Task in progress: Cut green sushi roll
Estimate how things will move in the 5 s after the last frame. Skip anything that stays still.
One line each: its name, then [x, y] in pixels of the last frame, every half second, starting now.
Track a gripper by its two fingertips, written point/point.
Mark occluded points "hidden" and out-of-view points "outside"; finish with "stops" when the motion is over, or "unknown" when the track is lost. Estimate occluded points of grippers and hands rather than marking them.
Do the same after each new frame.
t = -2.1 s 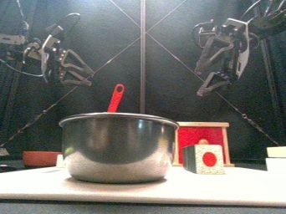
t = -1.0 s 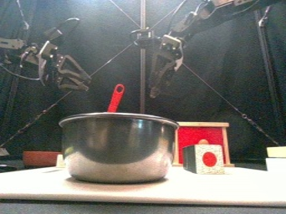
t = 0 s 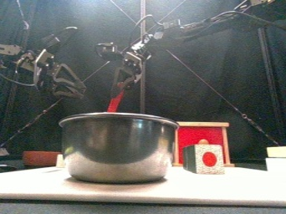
red plastic knife: [110, 119] [110, 122] [112, 104] [121, 85] [130, 76] [139, 78] [147, 85] [148, 83] [152, 76] [160, 84] [178, 93]
robot's left gripper: [82, 94]/[86, 86] [81, 94]/[85, 86] [81, 93]/[84, 85] [87, 81]/[89, 73] [107, 76]/[108, 67] [133, 78]/[134, 67] [134, 70]/[137, 57] [141, 83]/[145, 68] [139, 89]/[141, 79] [138, 88]/[139, 84] [152, 89]/[153, 85]
robot's right gripper: [112, 92]/[112, 100] [111, 99]/[112, 101] [113, 86]/[113, 88] [131, 55]/[132, 58] [146, 51]/[146, 56] [156, 44]/[155, 49] [163, 59]/[163, 64] [163, 56]/[162, 61] [167, 47]/[167, 52] [180, 62]/[179, 68] [208, 84]/[205, 91]

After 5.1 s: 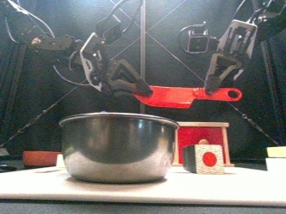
red plastic knife: [183, 96] [185, 98] [187, 100] [196, 111] [209, 126] [210, 130] [209, 132] [207, 135] [202, 143] [196, 150] [195, 143]
green toy sushi roll: [203, 159] [203, 159] [203, 159] [203, 159] [203, 159] [203, 159] [203, 159] [202, 159] [198, 159] [194, 159] [194, 159]
robot's left gripper: [153, 89]/[154, 86] [154, 88]/[155, 85] [153, 97]/[153, 94] [166, 121]/[167, 120] [171, 130]/[172, 131] [170, 133]/[171, 133] [170, 134]/[170, 135] [169, 135]/[169, 136] [163, 144]/[163, 145] [156, 155]/[156, 156] [156, 149]/[156, 151]
robot's right gripper: [210, 85]/[206, 94] [214, 86]/[210, 98] [220, 94]/[218, 98] [241, 117]/[240, 119] [250, 127]/[248, 129] [254, 133]/[252, 135] [254, 135]/[253, 137] [251, 136]/[250, 138] [239, 147]/[238, 148] [238, 164]/[237, 165] [237, 159]/[236, 159]

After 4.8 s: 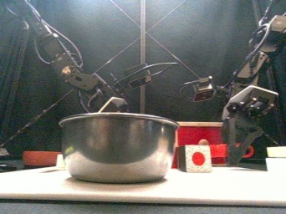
red plastic knife: [196, 154] [196, 130] [199, 124] [199, 130] [200, 130] [201, 130] [201, 130] [202, 136] [203, 145] [199, 136] [195, 124]
robot's left gripper: [156, 156]/[156, 158] [158, 124]/[158, 124] [157, 133]/[156, 133] [156, 142]/[156, 143] [158, 140]/[157, 141] [157, 140]/[157, 141] [158, 139]/[157, 140] [157, 144]/[156, 145] [154, 155]/[153, 156] [152, 157]/[151, 159] [151, 142]/[149, 143]
robot's right gripper: [240, 166]/[238, 167] [236, 133]/[235, 134] [251, 134]/[249, 135] [249, 138]/[247, 139] [249, 139]/[248, 139] [250, 139]/[249, 140] [252, 139]/[250, 140] [252, 141]/[251, 142] [262, 160]/[260, 161] [273, 172]/[272, 172] [260, 155]/[260, 156]

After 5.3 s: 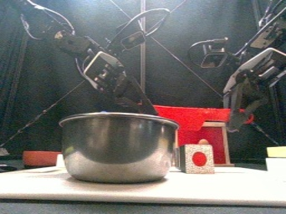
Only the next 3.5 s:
red plastic knife: [192, 117] [200, 107] [231, 119] [248, 138] [248, 156] [248, 167] stops
robot's left gripper: [152, 120]/[150, 120] [148, 116]/[146, 117] [150, 112]/[149, 111] [153, 98]/[153, 96] [144, 96]/[143, 92] [141, 100]/[140, 97] [133, 91]/[132, 86] [118, 80]/[117, 72]
robot's right gripper: [248, 135]/[248, 135] [244, 115]/[244, 115] [264, 111]/[264, 111] outside outside outside [234, 102]/[233, 116] [198, 78]/[195, 92]

